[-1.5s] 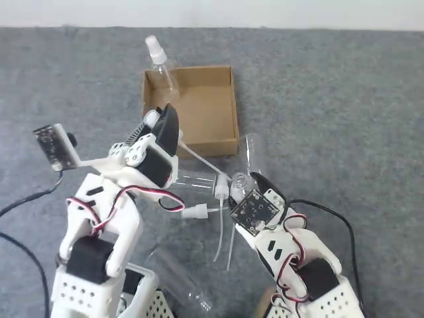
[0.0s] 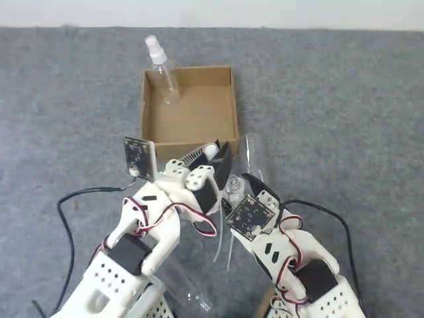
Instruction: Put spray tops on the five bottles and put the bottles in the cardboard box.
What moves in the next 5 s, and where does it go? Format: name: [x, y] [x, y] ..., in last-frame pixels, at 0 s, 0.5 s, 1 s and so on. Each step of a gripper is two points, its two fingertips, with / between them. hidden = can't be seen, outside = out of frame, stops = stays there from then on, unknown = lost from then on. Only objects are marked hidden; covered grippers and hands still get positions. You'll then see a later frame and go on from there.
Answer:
white spray top: [217, 161] [222, 169] [228, 177] [229, 174] [231, 175] [232, 176] [235, 175] [242, 169] [245, 154] [258, 139] [260, 110]
clear plastic bottle: [237, 195] [237, 196] [238, 196] [240, 195] [241, 196] [242, 197] [242, 196] [245, 191] [247, 180] [249, 163] [242, 133]
left gripper: [217, 140]/[228, 142] [224, 149]/[241, 153] [230, 157]/[253, 165] [219, 150]/[244, 154] [196, 146]/[222, 150] [155, 138]/[182, 136] [149, 157]/[173, 154] [145, 163]/[152, 163] [118, 158]/[123, 157] [111, 156]/[116, 156] [111, 156]/[116, 156]
right gripper: [219, 196]/[242, 174] [220, 196]/[243, 174] [220, 196]/[243, 174] [223, 195]/[246, 172] [223, 195]/[247, 173] [223, 195]/[248, 175] [225, 197]/[249, 175] [227, 189]/[254, 173] [225, 174]/[254, 157] [229, 152]/[268, 136] [224, 123]/[270, 108]

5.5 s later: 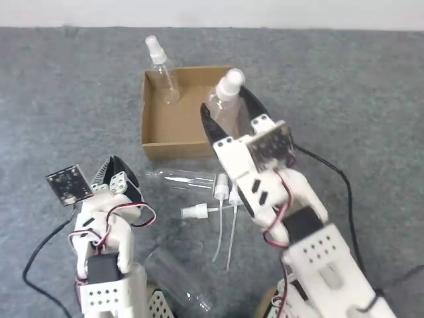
white spray top: [229, 85] [201, 73] [174, 61] [166, 62] [158, 73] [152, 76] [150, 77] [152, 76] [154, 76] [155, 82] [155, 87]
clear plastic bottle: [222, 114] [199, 101] [176, 88] [170, 88] [165, 98] [160, 100] [159, 101] [160, 101] [160, 101] [161, 107] [162, 112]
clear bottle with white spray top: [164, 72] [164, 72] [164, 72] [164, 72] [163, 70] [160, 71] [160, 72] [164, 72] [167, 73] [165, 78] [164, 82]
left gripper: [111, 156]/[115, 156] [106, 156]/[110, 155] [101, 155]/[105, 154] stops
right gripper: [203, 103]/[239, 85] [181, 94]/[213, 78] [158, 85]/[187, 72] [152, 85]/[179, 72] [145, 93]/[170, 78] [141, 94]/[164, 77] [140, 97]/[165, 77] [142, 100]/[171, 78] [144, 104]/[176, 79] [145, 110]/[177, 85] [145, 114]/[178, 90]

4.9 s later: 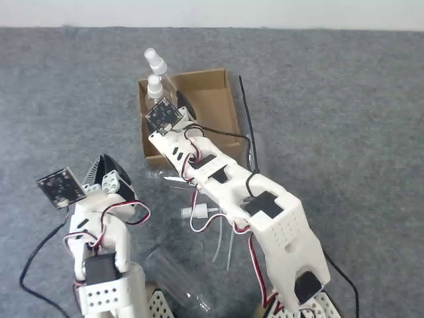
clear plastic bottle: [255, 166] [255, 166] [255, 166] [255, 166] hidden hidden hidden hidden hidden hidden [274, 165]
right gripper: [145, 114]/[178, 90] [146, 115]/[178, 92] [146, 115]/[178, 92] [151, 118]/[185, 94] [183, 102]/[217, 83] [205, 120]/[238, 102] [223, 148]/[255, 130] [237, 164]/[269, 149] [247, 165]/[278, 154] [257, 165]/[288, 158] [270, 162]/[299, 163]

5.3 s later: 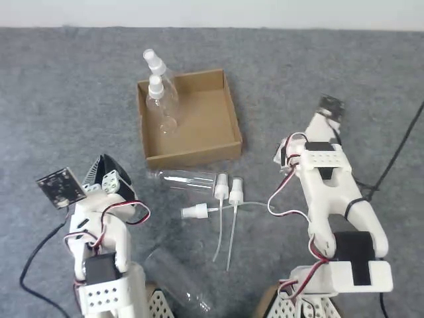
clear plastic bottle: hidden [299, 161] [290, 164] [293, 167] hidden hidden hidden [288, 182] hidden hidden hidden
right gripper: [281, 156]/[307, 166] [288, 152]/[301, 177] [279, 154]/[293, 179] [275, 158]/[293, 180] [272, 167]/[295, 175] [269, 178]/[296, 169] [275, 187]/[293, 163] [282, 193]/[287, 164] [284, 195]/[286, 167] [284, 195]/[288, 167] [284, 195]/[291, 168]

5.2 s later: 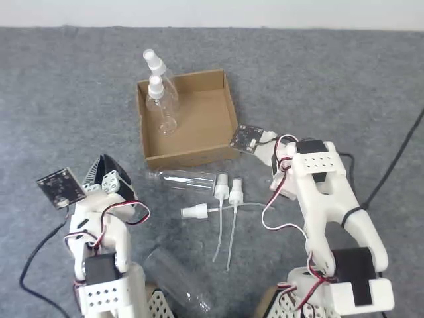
right gripper: [284, 195]/[291, 168] [277, 189]/[298, 171] [279, 197]/[300, 179] [282, 204]/[298, 180] [284, 205]/[297, 181] [285, 206]/[296, 183] [284, 207]/[295, 185] [284, 208]/[295, 186] [282, 208]/[297, 187] [275, 191]/[297, 177] [267, 175]/[296, 167]

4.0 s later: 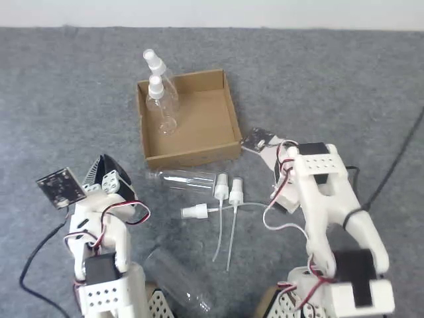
left gripper: [101, 155]/[105, 154] [101, 155]/[105, 154] [101, 155]/[105, 154] [101, 155]/[105, 155] [101, 156]/[105, 155] [101, 156]/[105, 155] [112, 160]/[116, 159] [127, 168]/[133, 167] [160, 183]/[166, 183] [187, 195]/[198, 197] [190, 202]/[209, 201]
right gripper: [283, 209]/[297, 188] [275, 193]/[297, 178] [268, 176]/[296, 168] [264, 164]/[296, 160] [266, 161]/[298, 157] [267, 157]/[300, 154] [269, 155]/[302, 152] stops

